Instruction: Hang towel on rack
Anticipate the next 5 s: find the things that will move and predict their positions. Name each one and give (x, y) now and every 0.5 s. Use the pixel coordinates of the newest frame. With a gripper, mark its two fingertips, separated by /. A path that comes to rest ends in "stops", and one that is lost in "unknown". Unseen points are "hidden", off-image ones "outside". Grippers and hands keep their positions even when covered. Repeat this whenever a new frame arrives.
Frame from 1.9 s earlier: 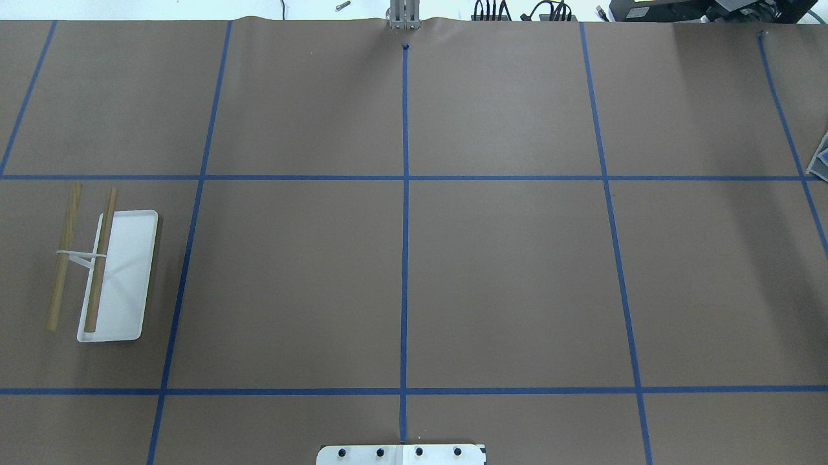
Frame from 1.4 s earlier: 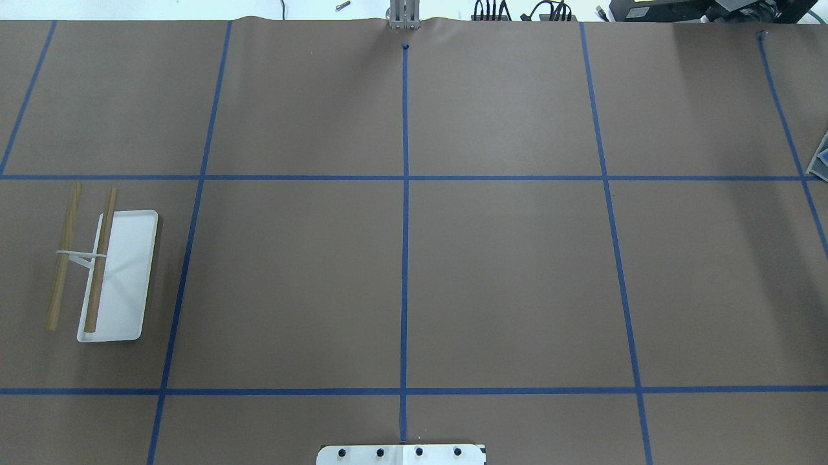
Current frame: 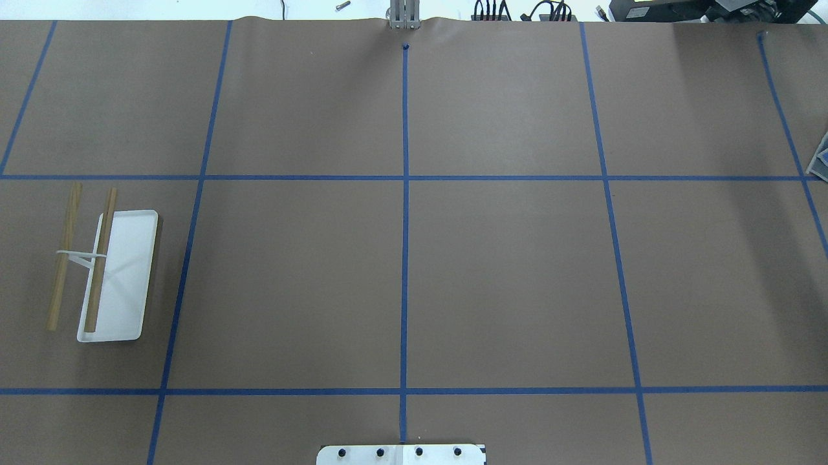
robot's right gripper: outside outside outside outside outside outside outside outside outside (827, 117)/outside outside

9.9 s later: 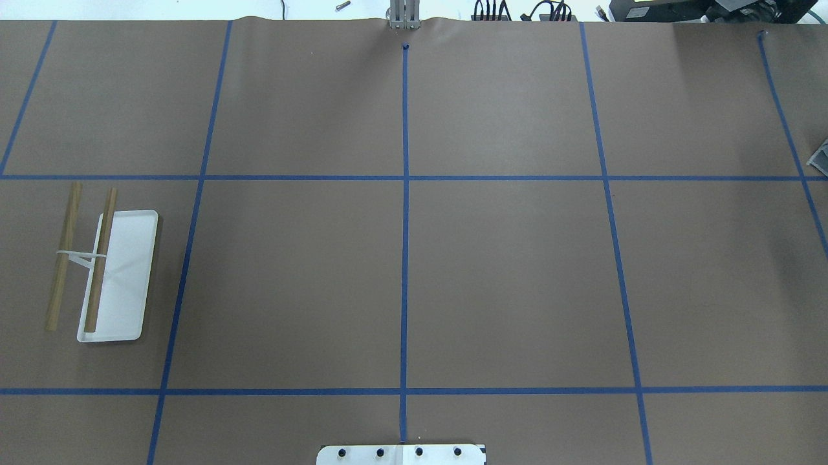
blue and grey towel: (820, 159) (820, 158) (820, 158) (820, 158) (820, 158) (820, 158) (820, 158) (820, 158) (820, 157) (819, 155) (813, 144)

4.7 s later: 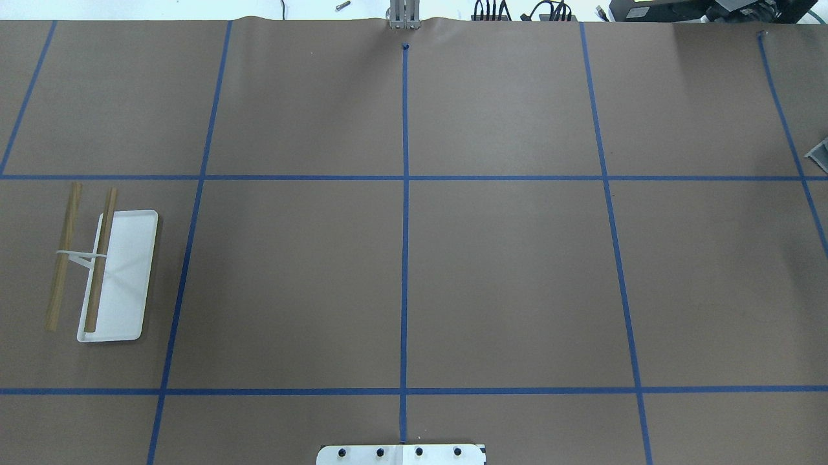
blue and grey towel: (819, 155) (811, 138) (772, 112) (731, 84) (666, 83) (580, 116) (499, 165) (461, 196) (440, 218) (425, 235) (425, 233)
robot's left gripper: outside outside outside outside outside (49, 88)/(98, 74) (200, 111)/(245, 84) (313, 146)/(359, 112) (376, 169)/(425, 132) (393, 171)/(441, 136) (419, 172)/(441, 156)
robot's right gripper: outside outside outside (802, 27)/(804, 27) (691, 51)/(693, 51) (603, 83)/(605, 83) (514, 142)/(515, 142) (454, 195)/(455, 194) (442, 211)/(444, 210) stops

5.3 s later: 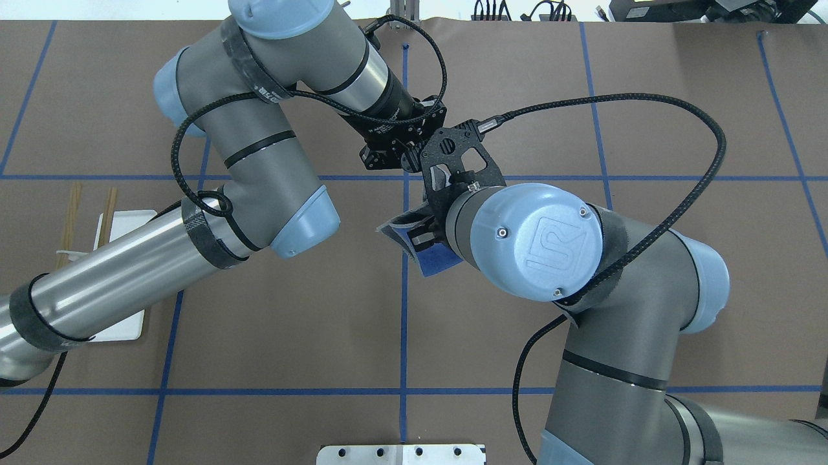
blue and grey towel: (426, 232) (413, 224) (361, 166) (293, 165) (215, 193) (136, 220) (94, 237) (85, 244) (76, 251) (78, 254) (91, 253)
robot's left gripper: (430, 165)/(431, 164) (425, 156)/(426, 155) (379, 117)/(381, 116) (287, 102)/(288, 101) (187, 128)/(188, 127) (87, 178)/(88, 177) (11, 204)/(12, 203) outside outside outside outside
robot's right gripper: (444, 215)/(446, 214) (448, 221)/(452, 219) (477, 216)/(524, 197) (560, 162)/(615, 142) (654, 111)/(704, 95) (715, 95)/(768, 85) (732, 92)/(786, 84) (734, 92)/(787, 85) (734, 91)/(787, 84) (759, 107)/(814, 100) (816, 112)/outside

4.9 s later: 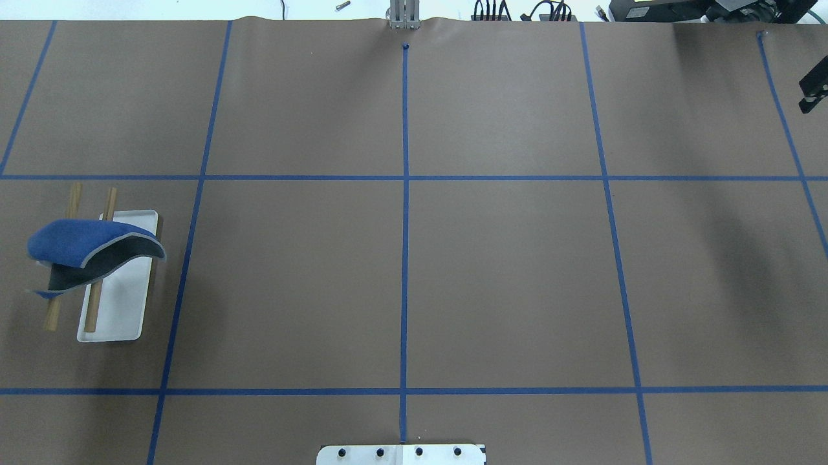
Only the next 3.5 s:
robot's right gripper: (805, 110)/outside outside outside outside outside outside outside outside

